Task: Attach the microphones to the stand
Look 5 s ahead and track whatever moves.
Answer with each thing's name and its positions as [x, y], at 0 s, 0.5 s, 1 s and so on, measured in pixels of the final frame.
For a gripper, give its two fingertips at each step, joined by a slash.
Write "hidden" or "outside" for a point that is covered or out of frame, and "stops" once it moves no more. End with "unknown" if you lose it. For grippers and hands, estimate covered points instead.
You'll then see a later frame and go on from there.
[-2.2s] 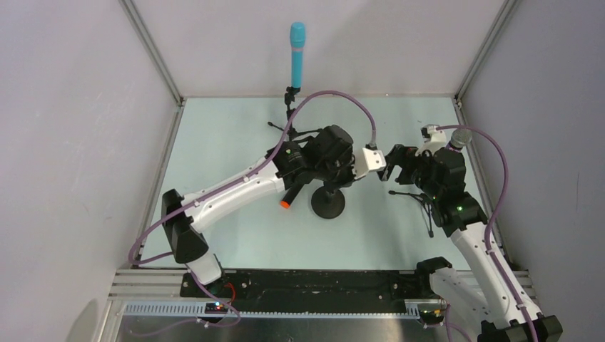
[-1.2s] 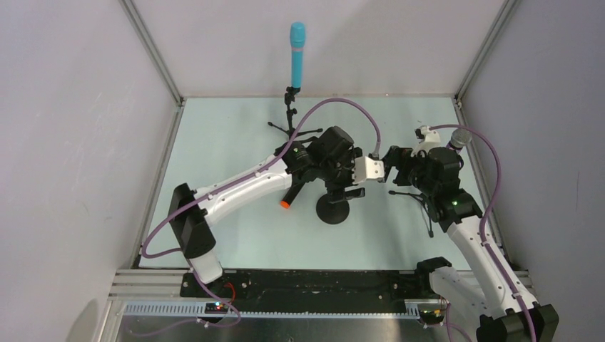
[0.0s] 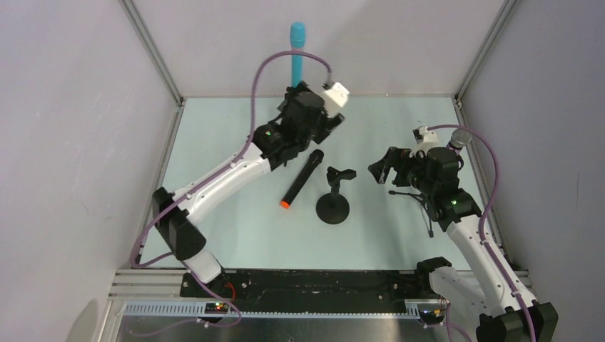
black microphone with orange end: [302, 179] [302, 179] [302, 179] [302, 179] [302, 179] [300, 178] [293, 175] [282, 159] [276, 134] [275, 114] [299, 134]
robot's left gripper: [296, 100]/[320, 121] [259, 139]/[287, 143] [275, 177]/[299, 180] [282, 187]/[305, 190] [282, 192]/[299, 197] [284, 195]/[293, 198] [282, 195]/[289, 197] [266, 179]/[275, 182] [257, 158]/[266, 161] [270, 150]/[278, 153] [296, 170]/[301, 174]
robot's right gripper: [370, 166]/[394, 166] [369, 167]/[392, 166] [367, 169]/[389, 169] [366, 170]/[389, 170] [366, 170]/[389, 170] [366, 170]/[389, 170] [366, 169]/[389, 169] [366, 169]/[389, 169] [367, 168]/[390, 168] [367, 165]/[388, 162] [359, 167]/[374, 155]

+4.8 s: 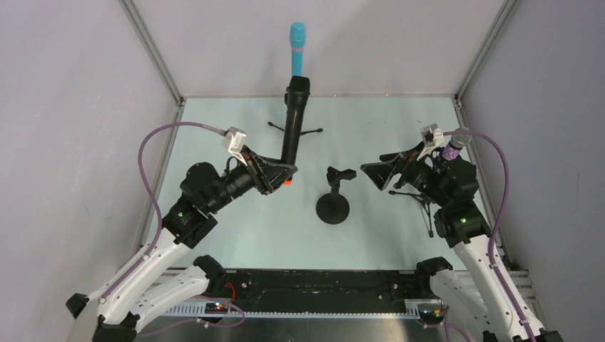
black microphone with orange end: [295, 128] [310, 150] [315, 160] [316, 165] [319, 168] [325, 166] [332, 164] [345, 159] [371, 151] [385, 144] [387, 141]
robot's left gripper: [291, 163]/[296, 167] [304, 185]/[307, 189] [310, 196]/[313, 200] [310, 202]/[313, 206] [311, 203]/[313, 207] [310, 202]/[313, 207] [296, 186]/[307, 194] [280, 175]/[295, 181] [284, 175]/[304, 189] [305, 159]/[322, 186] [326, 165]/[332, 194]
robot's right gripper: [362, 165]/[380, 156] [347, 170]/[355, 155] [334, 168]/[332, 157] [318, 173]/[316, 163] [312, 170]/[309, 164] [311, 167]/[309, 164] [311, 168]/[310, 165] [337, 159]/[340, 153] [362, 150]/[368, 144] [375, 143]/[383, 138] [376, 139]/[385, 135]

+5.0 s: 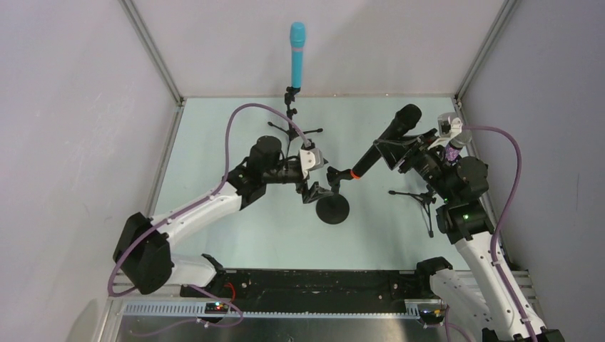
black microphone with orange end: [387, 141] [392, 138] [380, 144] [369, 149] [361, 152] [357, 154] [353, 156] [346, 161] stops
robot's left gripper: [328, 164]/[333, 192] [337, 158]/[341, 186] [339, 166]/[342, 187] [339, 171]/[340, 179] [339, 170]/[340, 179] [338, 170]/[340, 179] [338, 170]/[340, 179] [334, 161]/[340, 186] [330, 151]/[338, 179] [308, 142]/[321, 172] [271, 154]/[292, 177]
robot's right gripper: [377, 139]/[385, 135] [383, 136]/[392, 133] [371, 143]/[381, 140] [358, 150]/[368, 146] [350, 153]/[360, 147] [345, 157]/[356, 151] [343, 157]/[353, 151] [336, 163]/[345, 155] [331, 169]/[353, 150] [332, 176]/[355, 153] [340, 184]/[362, 161]

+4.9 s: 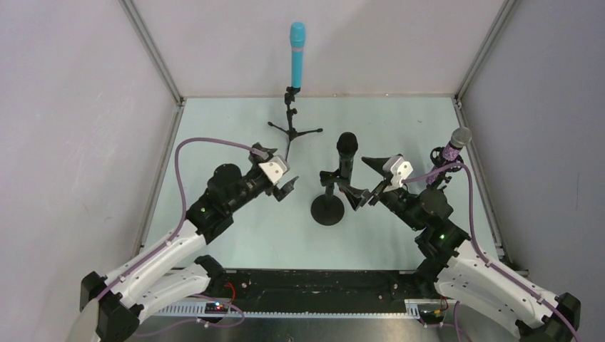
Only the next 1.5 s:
purple microphone on tripod: [441, 167] [441, 167] [441, 167] [433, 155]
robot's left gripper: [278, 150]/[298, 175] [253, 164]/[279, 178] [217, 171]/[244, 171] [201, 184]/[229, 179]
robot's right gripper: [338, 182]/[361, 158] [347, 189]/[370, 169] [379, 181]/[404, 178] [385, 172]/[412, 170]

